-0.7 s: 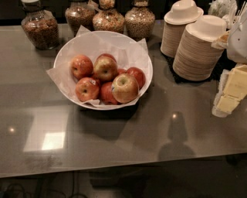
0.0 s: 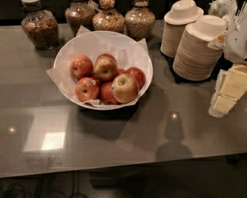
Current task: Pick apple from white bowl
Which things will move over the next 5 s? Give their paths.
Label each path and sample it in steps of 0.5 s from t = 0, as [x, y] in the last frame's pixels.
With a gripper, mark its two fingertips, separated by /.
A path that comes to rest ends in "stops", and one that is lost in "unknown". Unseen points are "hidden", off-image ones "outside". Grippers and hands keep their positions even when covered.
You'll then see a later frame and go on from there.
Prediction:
robot gripper with yellow fingers: [214, 114]/[209, 45] [198, 112]/[193, 46] [181, 110]/[178, 47] [165, 108]/[161, 47] [150, 106]/[146, 50] [140, 106]/[135, 54] [135, 109]/[129, 56] [131, 99]/[127, 62] [131, 95]/[127, 64] [130, 95]/[125, 64] [127, 97]/[120, 68]

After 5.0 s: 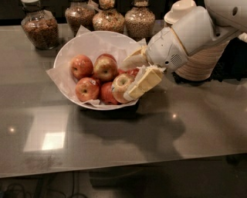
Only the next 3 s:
yellow-red apple with sticker: [125, 88] [125, 88] [124, 88] [124, 88] [125, 88] [123, 86] [119, 79]
robot gripper with yellow fingers: [127, 97]/[120, 68] [125, 99]/[118, 71] [123, 101]/[116, 75] [122, 102]/[114, 78] [122, 101]/[115, 79] [121, 99]/[114, 76] [117, 93]/[110, 69]

